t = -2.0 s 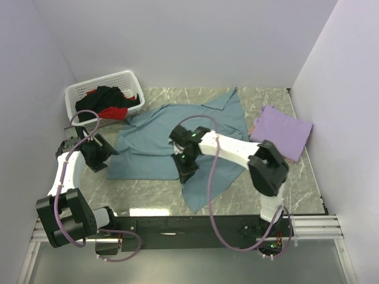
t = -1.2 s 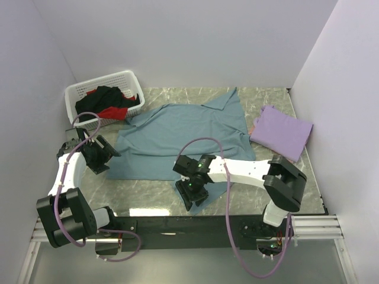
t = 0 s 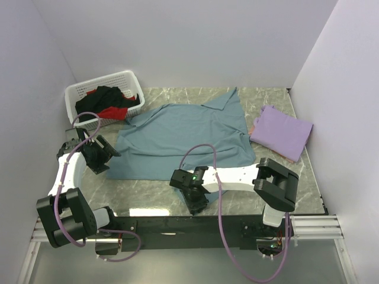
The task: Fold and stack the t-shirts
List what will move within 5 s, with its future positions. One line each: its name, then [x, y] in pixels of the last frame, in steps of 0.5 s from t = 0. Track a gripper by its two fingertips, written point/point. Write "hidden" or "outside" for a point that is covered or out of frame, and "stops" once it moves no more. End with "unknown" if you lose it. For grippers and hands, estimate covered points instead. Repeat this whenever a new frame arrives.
blue-grey t-shirt: [187, 146] [187, 146] [187, 144] [187, 144] [187, 144] [187, 144] [186, 147] [185, 150] [186, 153] stops
robot's left gripper: [109, 167]/[120, 155] [106, 167]/[116, 155] [103, 172]/[111, 162] [107, 181]/[112, 174] [107, 179]/[110, 175] [112, 172]/[112, 172] [108, 166]/[108, 166] [106, 177]/[106, 177] [106, 182]/[106, 182] [107, 177]/[107, 177] [112, 173]/[112, 173]
robot's right gripper: [193, 214]/[198, 212] [204, 208]/[204, 208] [225, 193]/[225, 193] [231, 192]/[231, 192] [232, 191]/[232, 191] [233, 189]/[233, 189] [242, 191]/[242, 191] [243, 197]/[243, 197] [237, 206]/[237, 206] [235, 210]/[235, 210] [239, 190]/[239, 190]

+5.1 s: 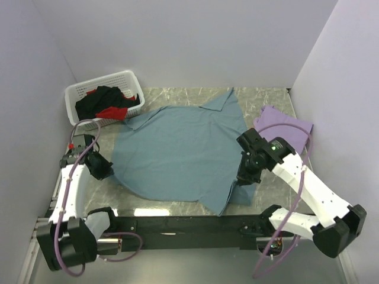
blue-grey t-shirt: [186, 154] [186, 149] [187, 145] [187, 141] [187, 140] [187, 140] [187, 141] [186, 146] [185, 153] [185, 157] [185, 157]
robot's left gripper: [113, 172]/[113, 172] [114, 155]/[114, 155] [115, 142]/[115, 142] [116, 142]/[116, 142] [111, 141]/[119, 134] [125, 153]/[134, 144] [124, 162]/[133, 151] [120, 165]/[129, 153] [112, 170]/[122, 158] [110, 165]/[121, 153] [111, 166]/[121, 154]
robot's right gripper: [239, 183]/[239, 183] [243, 158]/[243, 158] [247, 136]/[247, 136] [248, 134]/[248, 134] [240, 123]/[246, 124] [233, 142]/[247, 146] [228, 162]/[240, 166] [223, 175]/[236, 178] [221, 195]/[234, 198] [214, 174]/[226, 176] [214, 178]/[222, 179]

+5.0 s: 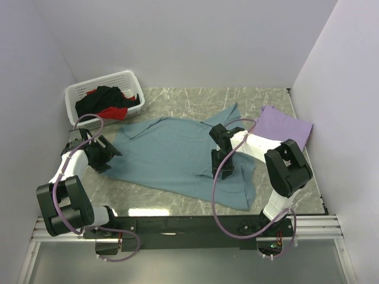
blue-grey t-shirt: [185, 157] [185, 157] [185, 157] [185, 157] [185, 157] [185, 157] [185, 158] [185, 160] [186, 168] stops
robot's left gripper: [111, 166]/[121, 154] [110, 166]/[121, 154] [110, 166]/[121, 154] [110, 166]/[120, 153] [109, 166]/[120, 153] [109, 166]/[120, 154] [117, 158]/[128, 147] [121, 163]/[130, 150] [118, 180]/[127, 164] [117, 164]/[126, 149] [120, 173]/[128, 157]
robot's right gripper: [214, 178]/[222, 178] [217, 179]/[220, 179] [217, 170]/[218, 169] [210, 158]/[211, 158] [206, 155]/[210, 154] [197, 155]/[201, 155] [216, 170]/[223, 171] [220, 179]/[226, 180] [223, 188]/[230, 190] [221, 172]/[228, 174] [220, 174]/[227, 175]

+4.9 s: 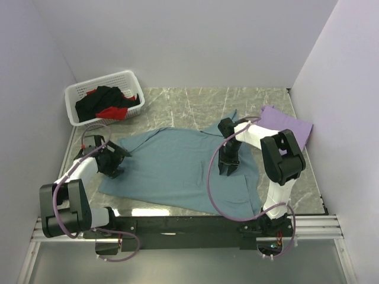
robot's left gripper: [122, 171]/[130, 156] [118, 181]/[125, 164] [115, 153]/[125, 142] [122, 149]/[129, 144] [123, 154]/[130, 149] [129, 154]/[130, 154] [130, 151]/[130, 151] [130, 148]/[130, 148] [132, 147]/[132, 147] stops
robot's right gripper: [220, 174]/[227, 175] [220, 174]/[226, 175] [212, 146]/[219, 147] [212, 152]/[219, 153] [212, 152]/[219, 154] [212, 153]/[219, 154] [218, 137]/[225, 139] [228, 121]/[233, 124] [230, 103]/[235, 106] [231, 112]/[236, 114] [231, 112]/[234, 114]

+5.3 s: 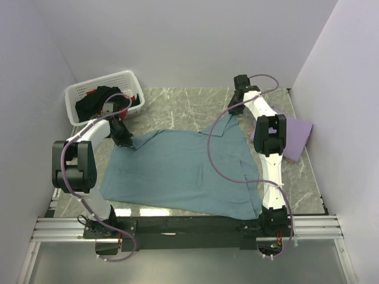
blue-grey t-shirt: [186, 170] [185, 170] [185, 170] [184, 171] [182, 175] [181, 179] [180, 181] stops
robot's left gripper: [132, 145]/[132, 145] [128, 138]/[128, 138] [120, 136]/[120, 136] [117, 136]/[117, 136] [109, 139]/[109, 139] [107, 147]/[107, 147] [104, 153]/[104, 153] [102, 161]/[102, 161] [98, 167]/[105, 163] [103, 157]/[114, 150] [127, 163]/[136, 156]
robot's right gripper: [231, 113]/[232, 114] [229, 113]/[229, 113] [230, 112]/[230, 112] [235, 124]/[235, 124] [241, 135]/[241, 135] [233, 162]/[233, 162] [236, 171]/[236, 171] [238, 180]/[238, 180] [238, 186]/[239, 186] [228, 175]/[235, 175] [198, 192]/[203, 190]

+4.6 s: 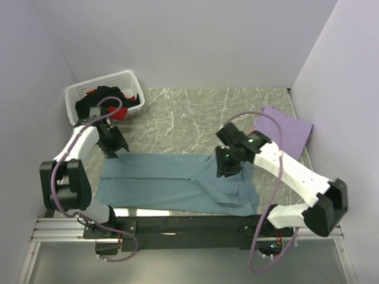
robot's left gripper: [118, 156]/[128, 150] [128, 163]/[136, 157] [128, 164]/[137, 158] [128, 164]/[137, 158] [129, 165]/[137, 158] stops
robot's right gripper: [218, 176]/[224, 176] [197, 198]/[202, 195] [209, 196]/[215, 193] [218, 187]/[223, 186] [212, 184]/[216, 182] [213, 189]/[216, 188] [213, 191]/[218, 189] [217, 190]/[217, 190] [215, 186]/[215, 186] [211, 193]/[211, 193] [202, 197]/[202, 197]

